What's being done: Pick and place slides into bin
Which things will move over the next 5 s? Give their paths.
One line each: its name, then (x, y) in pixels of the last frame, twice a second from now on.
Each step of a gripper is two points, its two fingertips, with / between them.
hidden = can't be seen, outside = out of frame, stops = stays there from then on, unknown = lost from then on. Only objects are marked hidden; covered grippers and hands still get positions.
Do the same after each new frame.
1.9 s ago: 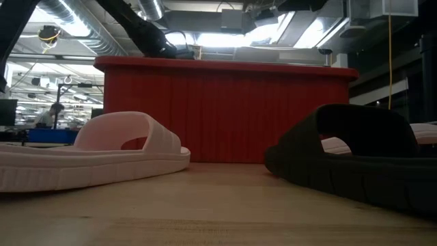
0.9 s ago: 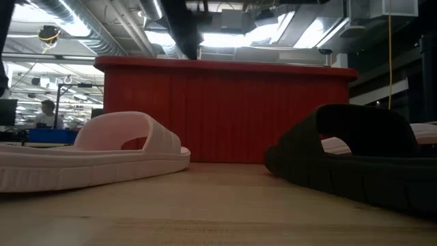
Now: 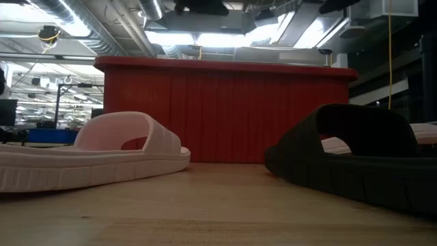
black slide sandal: (365, 161) (365, 161) (365, 161) (365, 161) (365, 161) (365, 161) (365, 160) (365, 160) (353, 127) (338, 87) (295, 50)
robot's left gripper: (227, 13)/(227, 13) outside outside outside outside outside outside outside outside outside outside
robot's right gripper: (322, 4)/(322, 4) outside outside (417, 37)/(415, 38) outside (415, 92)/(415, 93) (407, 98)/(401, 100) (393, 121)/(388, 120) (386, 126)/(382, 126) (348, 80)/(349, 81) (292, 35)/(293, 36)

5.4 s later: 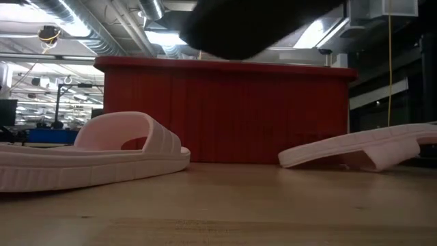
black slide sandal: (256, 20) (239, 8) (240, 14) (234, 14) (225, 14) (213, 12) (207, 13) (206, 15) (206, 26) (206, 49) hidden
robot's left gripper: outside outside outside outside outside outside (205, 0)/(206, 2) (195, 2)/(195, 2) (204, 19)/(204, 19) (204, 45)/(204, 46) (204, 63)/(204, 63)
robot's right gripper: (271, 3)/(272, 3) outside (246, 1)/(247, 2) (242, 2)/(243, 2) outside outside outside outside outside outside outside

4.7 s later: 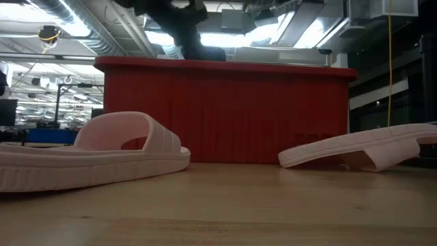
robot's left gripper: (205, 54)/(205, 54) (200, 73)/(200, 73) (203, 85)/(203, 86) (203, 106)/(203, 106) (199, 117)/(200, 117) (194, 121)/(194, 121) (190, 125)/(190, 125) stops
robot's right gripper: outside (281, 5)/(281, 5) (276, 5)/(276, 5) (277, 8)/(277, 8) (277, 8)/(277, 8) (277, 8)/(277, 8) (277, 8)/(277, 8) (277, 8)/(277, 8) (277, 8)/(277, 8) (278, 10)/(278, 10) (279, 11)/(279, 11)

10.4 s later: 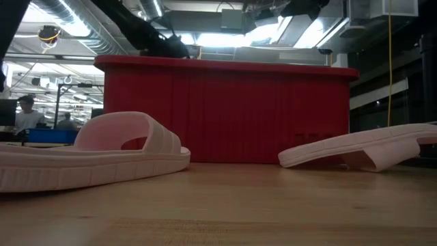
robot's left gripper: (185, 110)/(189, 112) (192, 62)/(195, 63) (182, 19)/(184, 16) outside outside outside (108, 48)/(101, 41) (102, 69)/(84, 66) (102, 103)/(83, 109) (112, 128)/(99, 138) (114, 132)/(111, 134)
robot's right gripper: (281, 10)/(281, 11) (277, 1)/(277, 1) outside outside outside outside outside outside outside outside outside

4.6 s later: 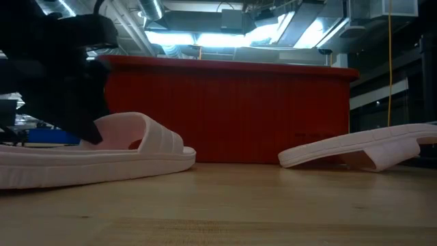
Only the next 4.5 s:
pink slide sandal: (98, 154) (104, 150) (106, 82) (159, 15) (182, 5) (186, 5) (187, 5) (192, 4) (198, 3) (209, 4)
robot's left gripper: (112, 131)/(100, 141) (112, 132)/(112, 132) (125, 82)/(124, 82) (171, 11)/(171, 11) outside outside outside outside outside outside

